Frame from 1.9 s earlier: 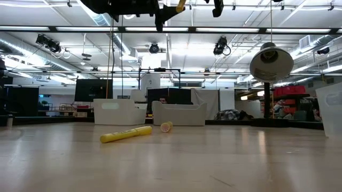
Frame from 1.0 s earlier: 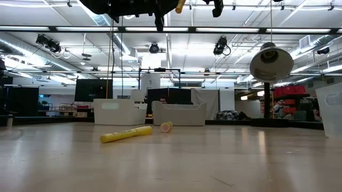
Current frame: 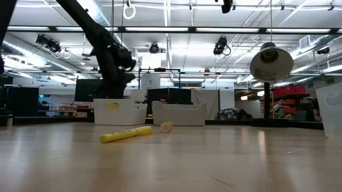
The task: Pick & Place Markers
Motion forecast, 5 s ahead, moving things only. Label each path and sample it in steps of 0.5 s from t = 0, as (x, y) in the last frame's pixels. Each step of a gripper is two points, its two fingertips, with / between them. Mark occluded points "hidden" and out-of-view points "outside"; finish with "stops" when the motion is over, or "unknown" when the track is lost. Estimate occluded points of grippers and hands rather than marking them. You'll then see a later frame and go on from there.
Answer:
yellow highlighter with clear cap: (167, 127) (167, 127) (167, 127) (167, 127) (167, 127) (166, 127) (162, 119) (138, 88) (116, 82) (119, 95) hidden
robot's left gripper: (120, 106)/(122, 105) (118, 114)/(123, 113) (131, 86)/(139, 79) (150, 51)/(157, 42) (148, 82)/(164, 74) (162, 130)/(180, 124) (163, 132)/(167, 131) (133, 81)/(137, 80) (117, 83)/(121, 82) (121, 105)/(125, 105) (115, 109)/(123, 110)
robot's right gripper: outside outside outside (212, 9)/(214, 17) (224, 27)/(225, 36) (240, 28)/(240, 37) (244, 19)/(244, 28) (242, 17)/(242, 27) (234, 9)/(233, 19) stops

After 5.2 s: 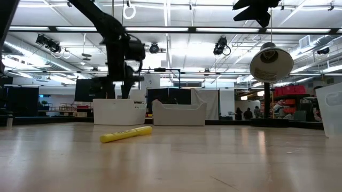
long yellow marker: (126, 134) (126, 134) (126, 134) (126, 134) (124, 133) (129, 118) (190, 60) (247, 18) (255, 8) (256, 7) hidden
robot's left gripper: (115, 105)/(125, 105) (133, 64)/(144, 60) (136, 89)/(152, 80) (124, 134)/(142, 136) (126, 147)/(128, 147) (128, 129)/(130, 129) (191, 58)/(192, 56) (254, 13)/(256, 11) (260, 5)/(261, 2) (259, 6)/(261, 2) (256, 11)/outside
robot's right gripper: (233, 9)/(234, 20) (233, 10)/(234, 20) (227, 20)/(228, 29) (228, 20)/(228, 29) (228, 20)/(228, 29) (245, 30)/(244, 36) (266, 28)/(266, 35) outside/(289, 6) outside/(265, 11) (273, 2)/(269, 7) outside

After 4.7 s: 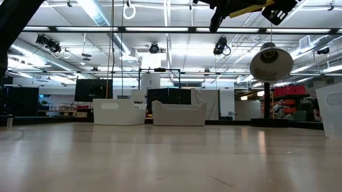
robot's left gripper: (259, 6)/(261, 1) (254, 15)/outside (252, 19)/(261, 1) (252, 19)/(261, 1) (244, 3)/outside outside outside outside outside outside outside
robot's right gripper: (275, 2)/(272, 6) outside outside outside outside outside outside (287, 20)/(287, 20) (275, 40)/(275, 40) (271, 46)/(271, 46) (272, 45)/(271, 47)

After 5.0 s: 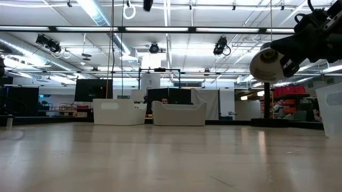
robot's left gripper: outside outside outside (90, 5)/(90, 4) (90, 33)/(90, 32) (86, 47)/(85, 46) (85, 40)/(85, 39) stops

